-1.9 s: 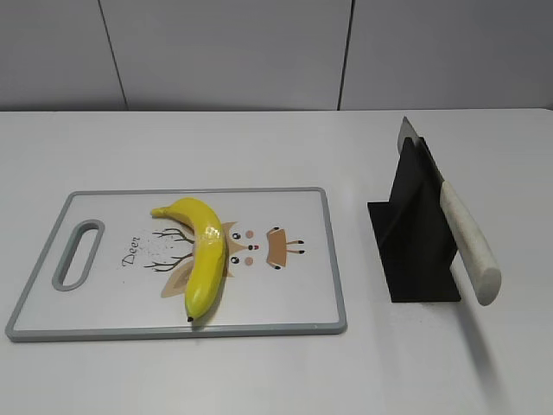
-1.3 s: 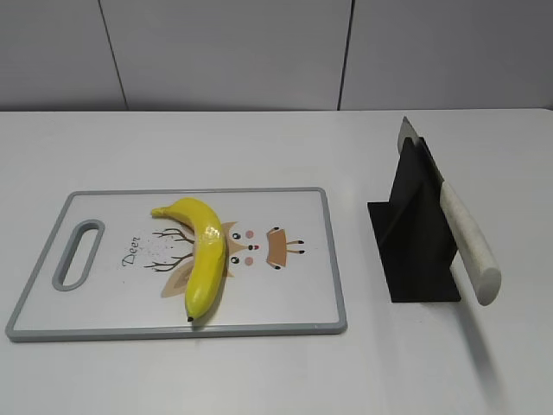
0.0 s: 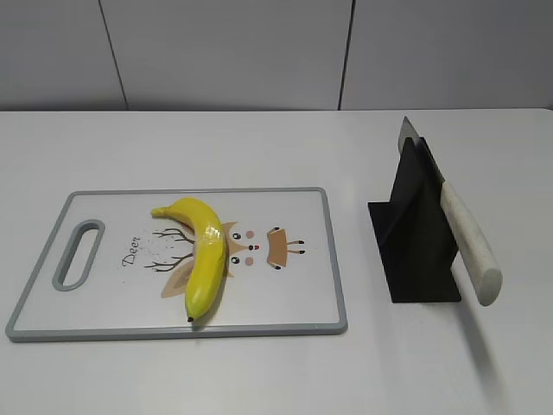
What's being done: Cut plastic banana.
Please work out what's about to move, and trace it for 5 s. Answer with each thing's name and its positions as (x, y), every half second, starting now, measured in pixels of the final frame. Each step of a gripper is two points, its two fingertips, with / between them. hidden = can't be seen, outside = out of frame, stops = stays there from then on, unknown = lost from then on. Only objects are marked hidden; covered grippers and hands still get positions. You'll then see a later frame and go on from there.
knife with white handle: (444, 207) (444, 207) (444, 207) (444, 207) (444, 208) (454, 192) (463, 135) (398, 85) (292, 111) (237, 140) (222, 157)
robot's left gripper: outside outside outside outside outside outside outside outside outside (68, 103)/(70, 154) (125, 144)/(124, 185)
robot's right gripper: outside outside (440, 246)/(498, 244) (429, 265)/(474, 263) (450, 275)/(468, 274) (457, 263)/(475, 263) (485, 190)/(504, 190) (455, 125)/(470, 118) (369, 139)/(371, 126) (326, 163)/(323, 151) (309, 159)/(306, 147)

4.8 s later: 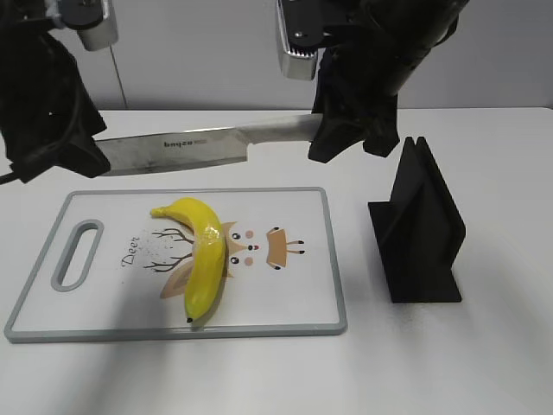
knife with white handle: (223, 145) (221, 175) (219, 205) (217, 215) (219, 144) (240, 144) (260, 144) (312, 168) (403, 129) (475, 138) (472, 175)
robot's left gripper: (116, 133)/(115, 180) (128, 174)/(128, 176) (154, 271)/(154, 272) (150, 237)/(150, 237) (130, 172)/(130, 172) (126, 147)/(123, 198) (2, 122)/(38, 166) outside outside outside outside
robot's right gripper: (314, 159)/(311, 147) (304, 159)/(302, 147) (309, 266)/(309, 255) (309, 236)/(309, 225) (315, 168)/(315, 155) (321, 172)/(321, 160) (326, 171)/(330, 162) (351, 205)/(362, 199) (433, 160)/(450, 158) (496, 187)/(515, 187) (485, 214)/(503, 213)

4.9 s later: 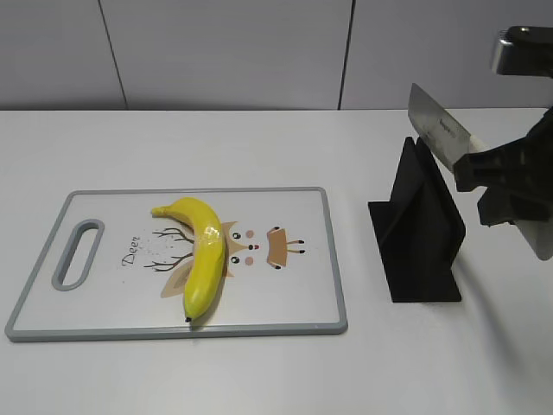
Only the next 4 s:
knife with white handle: (475, 170) (461, 191) (445, 199) (442, 201) stops
robot's right gripper: (488, 213)/(507, 213) (473, 227)/(491, 226) (453, 246)/(470, 246) (420, 236)/(481, 231) (484, 257)/(544, 228) outside outside outside outside

